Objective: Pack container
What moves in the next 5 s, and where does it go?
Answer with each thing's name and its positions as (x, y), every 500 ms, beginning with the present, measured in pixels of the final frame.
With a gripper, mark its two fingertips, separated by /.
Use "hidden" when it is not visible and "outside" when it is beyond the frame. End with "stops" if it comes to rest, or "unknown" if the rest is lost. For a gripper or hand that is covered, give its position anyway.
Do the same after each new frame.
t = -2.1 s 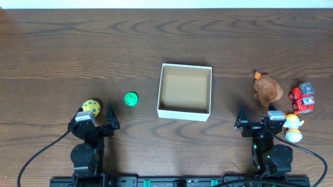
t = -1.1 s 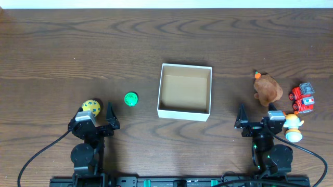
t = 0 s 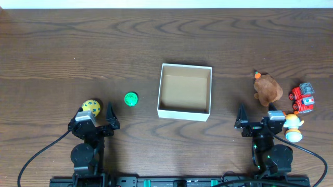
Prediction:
robot's left gripper: (82, 108)/(109, 104) (84, 112)/(110, 107) (75, 107)/(104, 100) (75, 102)/(104, 96) stops
robot's right gripper: (241, 104)/(268, 104) (239, 105)/(265, 105) (256, 88)/(288, 90) (292, 82)/(323, 87) (306, 80)/outside (298, 88)/(324, 88) (294, 92)/(318, 94) (293, 97)/(313, 99) (296, 97)/(311, 99) (299, 97)/(310, 98) (298, 96)/(309, 97)

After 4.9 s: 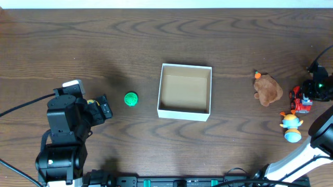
red toy fire truck: (301, 98) (300, 74) (230, 54) (204, 76) (193, 84) (194, 80) (197, 84) stops
robot's right gripper: (298, 96)/(309, 98) (297, 69)/(309, 70) (223, 53)/(236, 52) (190, 77)/(201, 78) (187, 80)/(197, 81) (189, 78)/(199, 78) (192, 83)/(202, 82) (185, 83)/(208, 82) (185, 81)/(209, 78) (251, 47)/(284, 47) (259, 89)/(285, 88)

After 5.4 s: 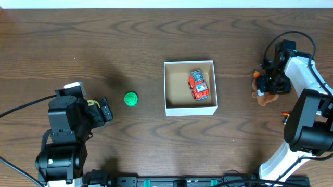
brown plush capybara: (265, 89) (264, 85) (212, 45) (180, 75) (178, 81) stops
robot's right gripper: (259, 94)/(275, 93) (261, 88)/(271, 88) (206, 54)/(216, 53) (179, 82)/(187, 81) (175, 85)/(183, 85) (169, 85)/(188, 85) (171, 75)/(196, 74) (281, 73)/(310, 92) (298, 110)/(319, 132) (289, 122)/(304, 137) (296, 131)/(296, 131)

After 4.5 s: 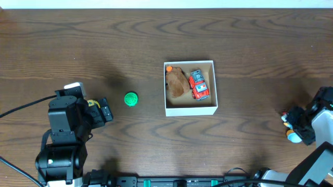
blue and orange toy duck: (293, 128) (292, 127) (273, 92) (225, 74) (197, 88) (194, 100) (194, 103) stops
robot's left gripper: (76, 106)/(105, 100) (76, 107)/(105, 101) (76, 107)/(105, 101) (76, 107)/(105, 101) (76, 107)/(105, 101) (76, 107)/(105, 101) (76, 107)/(105, 101) (80, 106)/(108, 101) (68, 93)/(95, 84) (78, 109)/(102, 99) (87, 110)/(99, 105)
robot's right gripper: (289, 122)/(304, 137) (296, 131)/(296, 131) (291, 111)/(291, 111) (229, 73)/(229, 73) (202, 88)/(202, 88) (195, 98)/(206, 93) (193, 97)/(209, 89) (247, 65)/(275, 73) (256, 88)/(281, 100) stops

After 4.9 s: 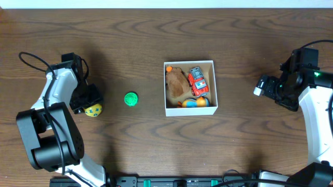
yellow ball with blue markings: (93, 108) (94, 111) (104, 78) hidden hidden (177, 101) stops
robot's left gripper: (86, 110)/(100, 104) (88, 112)/(98, 107) (100, 74)/(111, 72) (171, 75)/(180, 79) (172, 90)/(191, 101) (168, 87)/(190, 100) (113, 73)/(142, 73) (113, 93)/(137, 89) (119, 102)/(142, 98) (122, 102)/(139, 99) (125, 102)/(136, 100)

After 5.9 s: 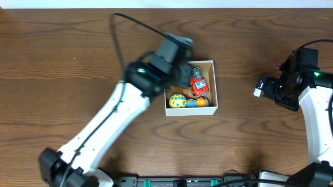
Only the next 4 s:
robot's left gripper: (180, 69)/(193, 74) (188, 87)/(202, 94) (178, 82)/(200, 93) (107, 55)/(136, 54) (90, 64)/(119, 59) (83, 111)/(113, 108) (83, 123)/(112, 119) stops
robot's right gripper: (255, 91)/(280, 102) (255, 91)/(280, 102) (254, 91)/(279, 101) (226, 74)/(253, 75) (233, 68)/(262, 70) (253, 105)/(283, 112) (253, 117)/(282, 123) (249, 124)/(277, 130) (238, 109)/(267, 103)

